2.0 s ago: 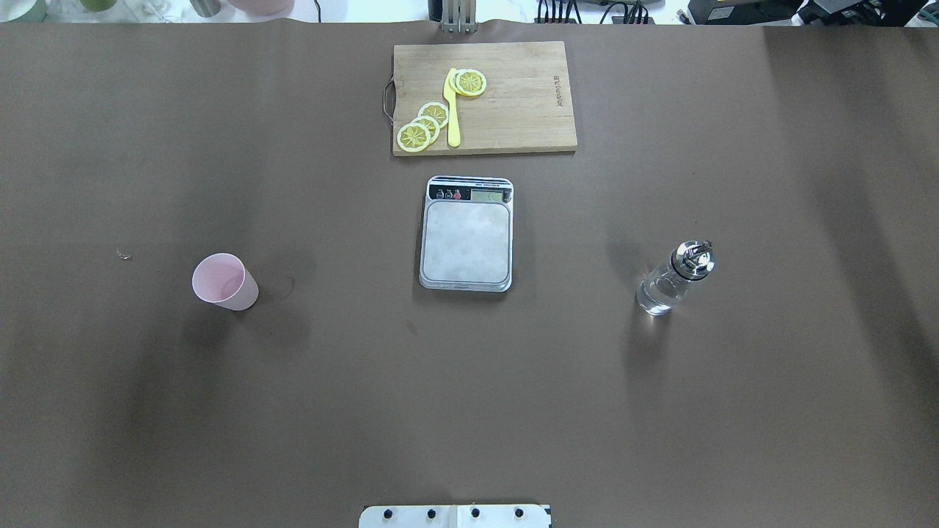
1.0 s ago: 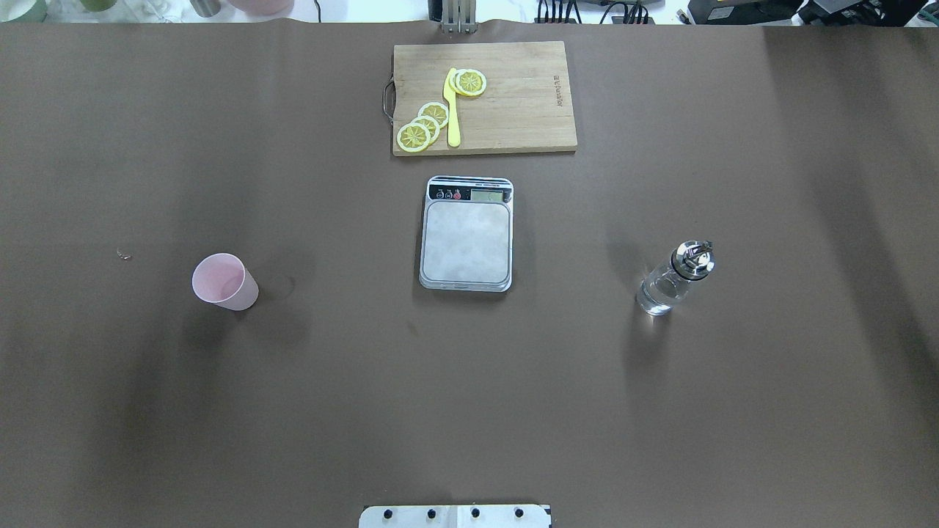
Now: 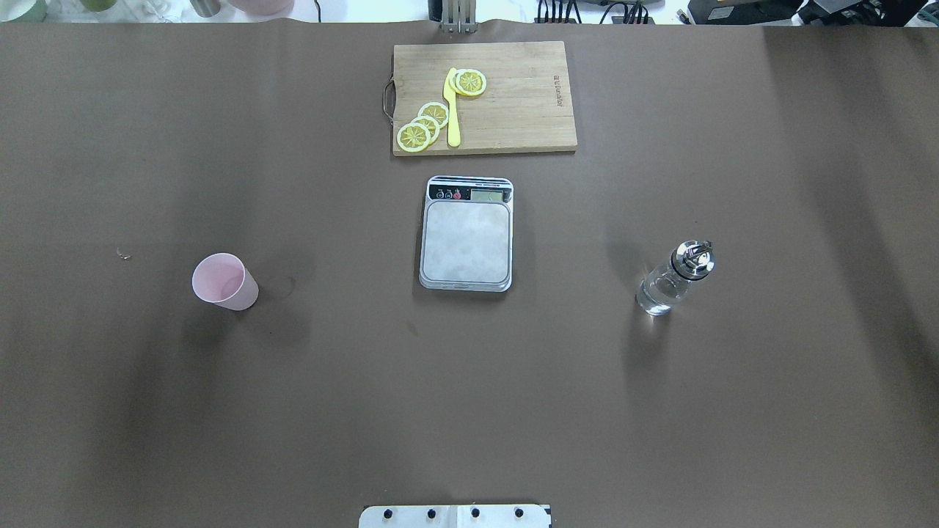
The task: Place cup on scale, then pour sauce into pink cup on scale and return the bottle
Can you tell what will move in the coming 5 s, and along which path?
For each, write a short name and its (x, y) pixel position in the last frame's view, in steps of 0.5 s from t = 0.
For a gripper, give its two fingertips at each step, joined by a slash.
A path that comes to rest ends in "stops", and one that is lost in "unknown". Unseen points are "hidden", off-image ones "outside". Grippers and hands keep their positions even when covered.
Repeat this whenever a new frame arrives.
pink plastic cup: (225, 282) (225, 282) (225, 282) (225, 282) (225, 282) (225, 282) (225, 282) (226, 281) (231, 280) (253, 245) (310, 217)
robot's left gripper: outside outside outside outside (36, 205)/(100, 193) (150, 255)/(208, 245) (168, 266)/(223, 257) (185, 279)/(230, 273) (208, 283)/(213, 283) (233, 247)/(235, 247) (345, 220)/(346, 219)

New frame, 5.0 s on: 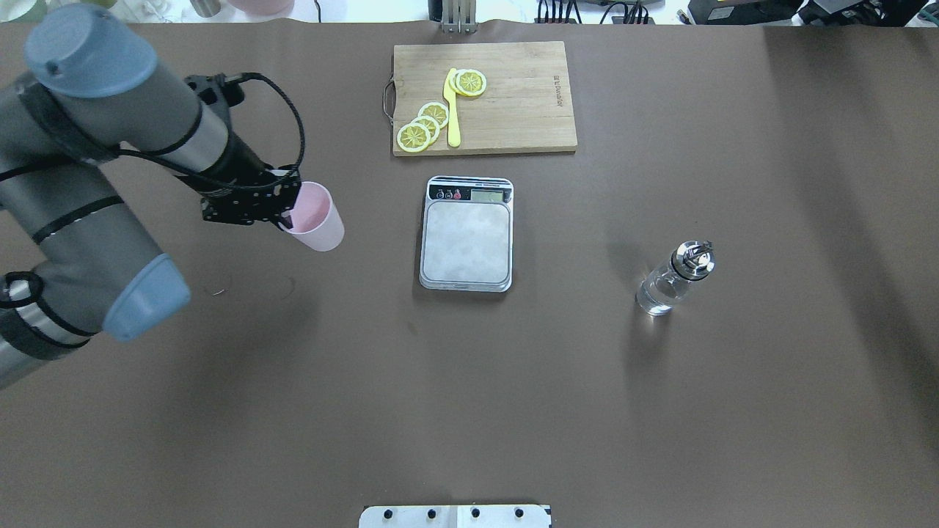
pink plastic cup: (312, 216) (450, 200) (468, 219) stops
robot's left gripper: (350, 219)/(352, 218) (427, 206)/(429, 205) (447, 229)/(448, 228) (445, 234)/(447, 233) (409, 214)/(448, 198) (345, 203)/(401, 179) (318, 205)/(373, 183) (310, 206)/(365, 184) (303, 209)/(358, 188) stops
robot's right gripper: outside outside (933, 90)/outside (848, 91)/(904, 76) (817, 89)/(875, 69) (762, 141)/(822, 119) (745, 222)/(801, 200) (726, 279)/(782, 257) (708, 304)/(764, 283) (683, 314)/(738, 293) (655, 311)/(709, 291)

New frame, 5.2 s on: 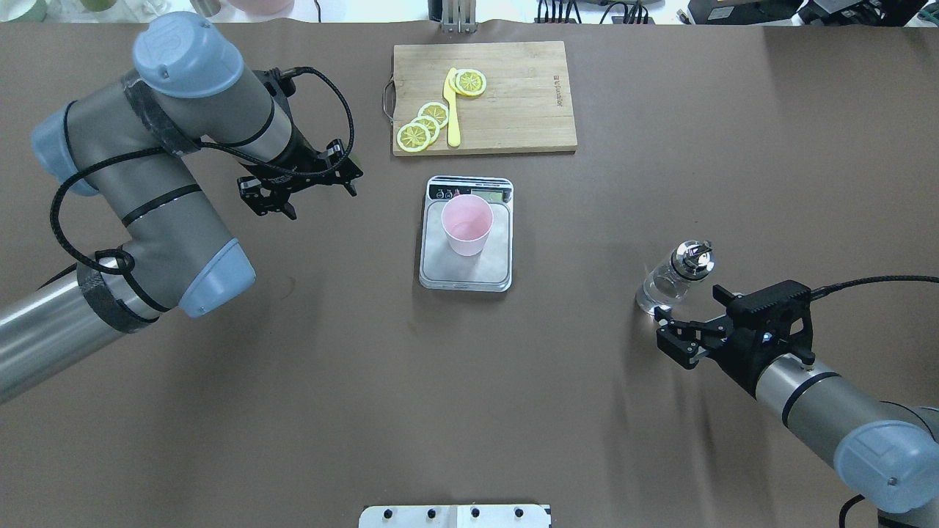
clear glass bottle with metal spout: (673, 280) (673, 280) (673, 280) (673, 280) (673, 278) (673, 273) (672, 247) (648, 198) (632, 171) (611, 163) (594, 158)
robot's left gripper: (297, 213)/(351, 192) (297, 213)/(352, 192) (294, 206)/(349, 187) (288, 201)/(343, 182) (288, 201)/(343, 183) (287, 200)/(342, 181) (272, 180)/(328, 161) (170, 146)/(229, 139) (69, 128)/(131, 133) (44, 138)/(106, 145) (42, 143)/(104, 149)
robot's right gripper: (655, 310)/(709, 290) (661, 301)/(716, 281) (653, 286)/(707, 267) (642, 276)/(695, 256) (645, 273)/(696, 254) (652, 261)/(688, 247) (640, 221)/(680, 203) (620, 180)/(660, 154) (599, 167)/(633, 135) (570, 164)/(594, 132) (562, 163)/(578, 132)

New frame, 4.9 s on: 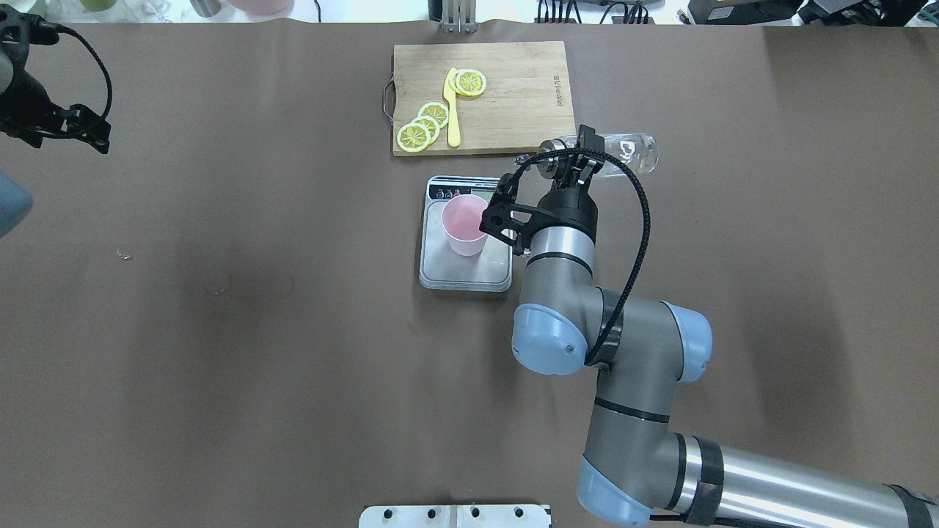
clear glass bottle with metal spout: (597, 155) (585, 165) (579, 167) (577, 156) (576, 155) (573, 157) (571, 160) (613, 149) (691, 134) (731, 143) (731, 157)
robot's left gripper: (42, 142)/(104, 148) (43, 144)/(103, 150) (41, 147)/(101, 153) (41, 149)/(100, 154) (42, 148)/(101, 153) (44, 144)/(103, 149) (50, 135)/(109, 141) (56, 123)/(116, 129) (55, 112)/(115, 119) stops
robot's right gripper: (565, 162)/(583, 130) (554, 173)/(567, 145) (549, 172)/(557, 146) (548, 163)/(552, 137) (547, 161)/(550, 137) (542, 164)/(552, 139) (539, 164)/(559, 137) (604, 141)/(640, 114) (677, 129)/(721, 112) (713, 125)/(753, 121) (711, 141)/(749, 139)

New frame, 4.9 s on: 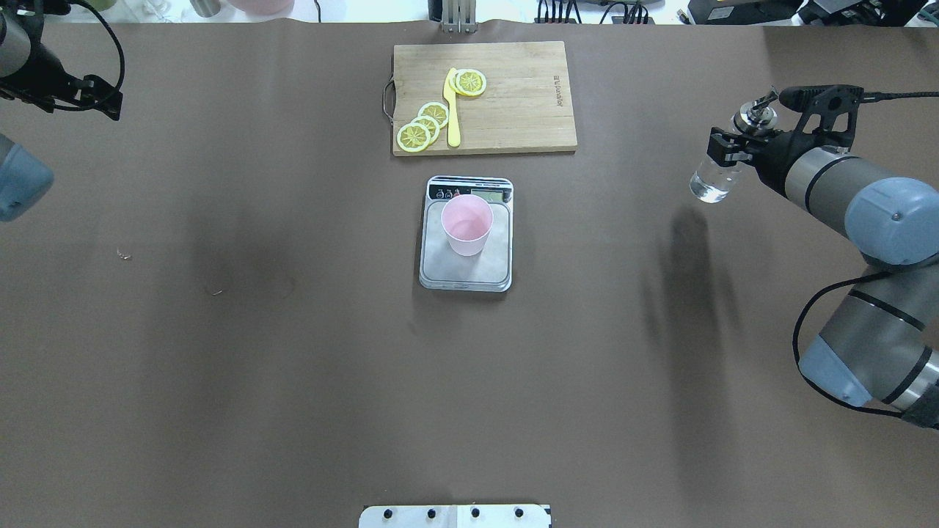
clear glass bottle with metal spout: (731, 155) (731, 162) (731, 169) (730, 168) (729, 167) (728, 171) (726, 175) stops
robot's right gripper: (712, 138)/(750, 135) (711, 146)/(749, 144) (714, 145)/(752, 143) (722, 142)/(760, 139) (714, 149)/(751, 146) (710, 152)/(748, 149) (709, 155)/(747, 152) (709, 157)/(747, 153) (702, 162)/(756, 154) (727, 184)/(783, 176) (771, 194)/(834, 183)

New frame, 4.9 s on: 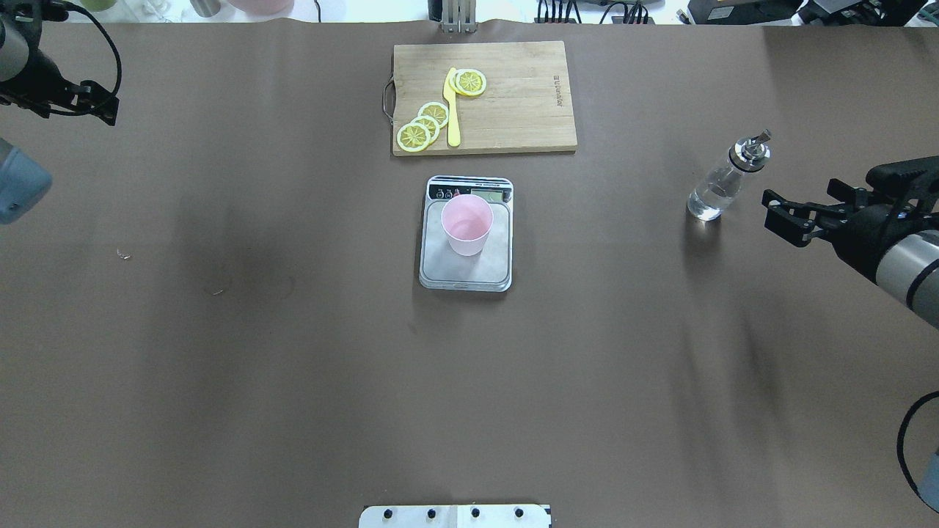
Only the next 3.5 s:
robot's left gripper: (50, 112)/(111, 120) (47, 109)/(108, 116) outside/(58, 86) outside outside outside outside outside
robot's right gripper: (764, 195)/(825, 185) (808, 148)/(872, 140) (903, 93)/outside outside outside outside outside outside

